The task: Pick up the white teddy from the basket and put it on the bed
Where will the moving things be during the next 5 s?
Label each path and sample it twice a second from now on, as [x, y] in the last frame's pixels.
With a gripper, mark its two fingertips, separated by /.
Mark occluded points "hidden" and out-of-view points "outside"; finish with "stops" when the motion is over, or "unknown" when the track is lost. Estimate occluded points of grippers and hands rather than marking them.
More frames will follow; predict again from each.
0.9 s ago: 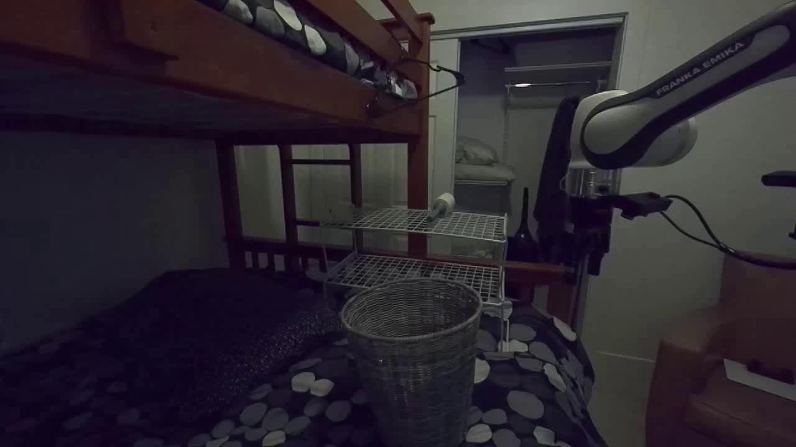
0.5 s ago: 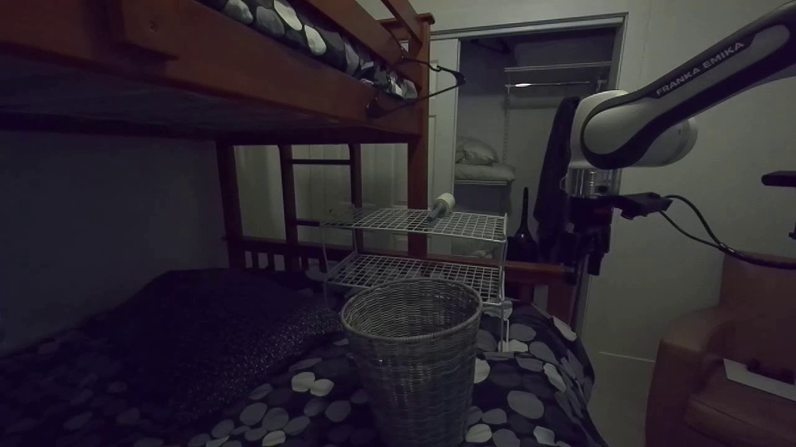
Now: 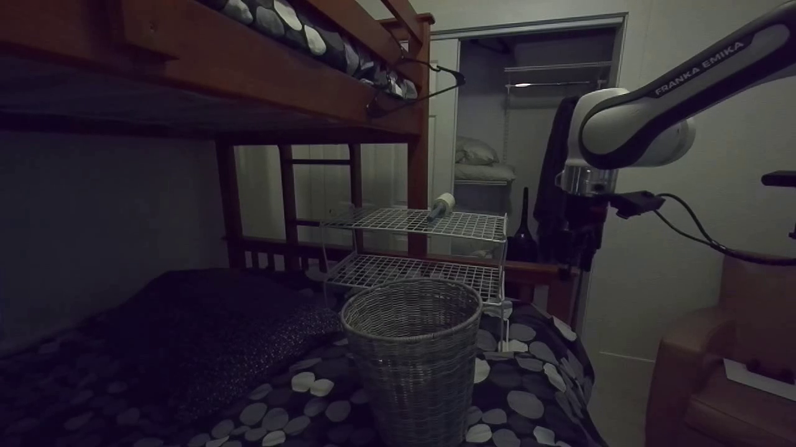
gripper: [584, 271]/[565, 281] [528, 246]/[516, 260] [512, 245]/[500, 257] [466, 247]/[459, 264] [424, 294]/[416, 311] [418, 314]/[410, 332] [420, 342]/[411, 368] [411, 366]/[403, 398] [427, 370]/[413, 400] [425, 383]/[411, 407] [415, 395]/[410, 402]

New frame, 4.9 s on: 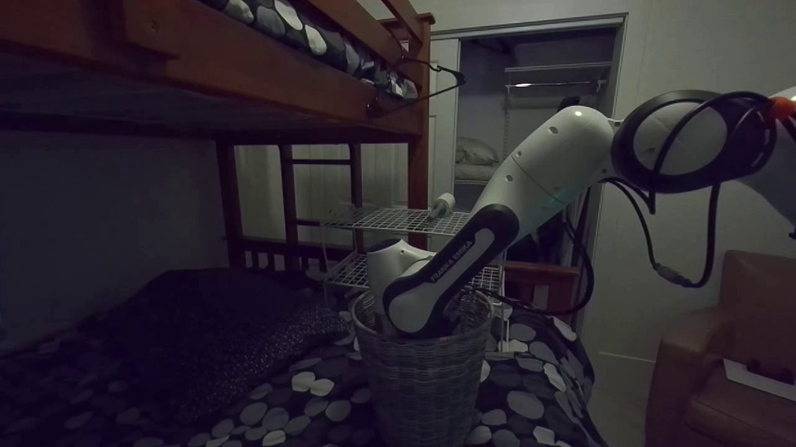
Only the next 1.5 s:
white teddy bear: hidden hidden [383, 333] [366, 282]
gripper: [418, 393]/[410, 404] [407, 381]/[406, 382] [383, 326]/[382, 327] [371, 265]/[370, 266]

